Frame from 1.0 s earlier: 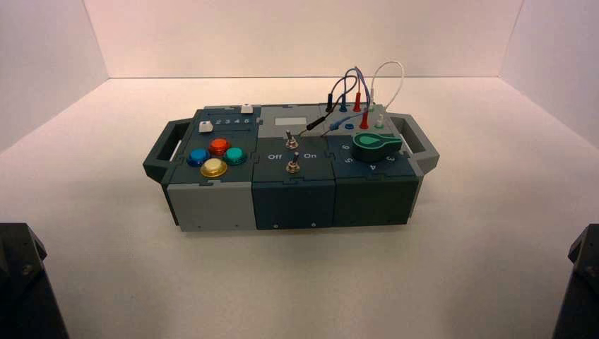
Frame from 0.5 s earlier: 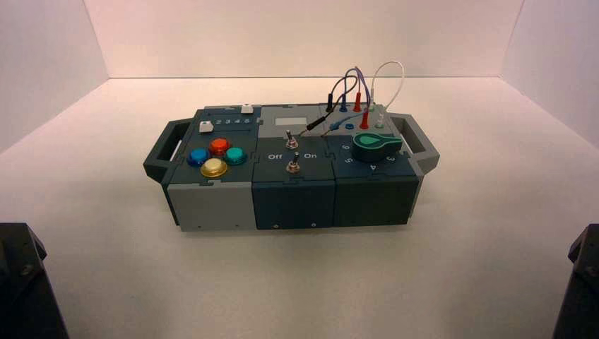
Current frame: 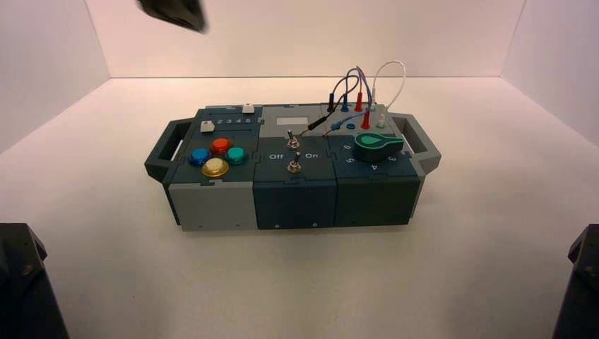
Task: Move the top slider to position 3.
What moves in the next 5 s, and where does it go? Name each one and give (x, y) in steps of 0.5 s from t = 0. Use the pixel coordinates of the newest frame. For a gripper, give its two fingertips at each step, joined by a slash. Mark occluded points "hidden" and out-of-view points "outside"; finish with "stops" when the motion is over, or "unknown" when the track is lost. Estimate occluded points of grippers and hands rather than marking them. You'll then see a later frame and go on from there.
white slider knob: (247, 109) (247, 109) (247, 109) (247, 109) (247, 109) (247, 109) (244, 109) (233, 109) stops
robot's left gripper: (207, 27)/(207, 27) (266, 86)/(266, 86) (282, 95)/(282, 95) (276, 101)/(276, 101) (264, 105)/(264, 105) (261, 107)/(261, 107) (256, 106)/(256, 106) (244, 106)/(244, 106) stops
robot's right gripper: outside outside outside outside outside outside outside outside (434, 8)/(434, 8) (376, 26)/(376, 26) (369, 33)/(369, 33)

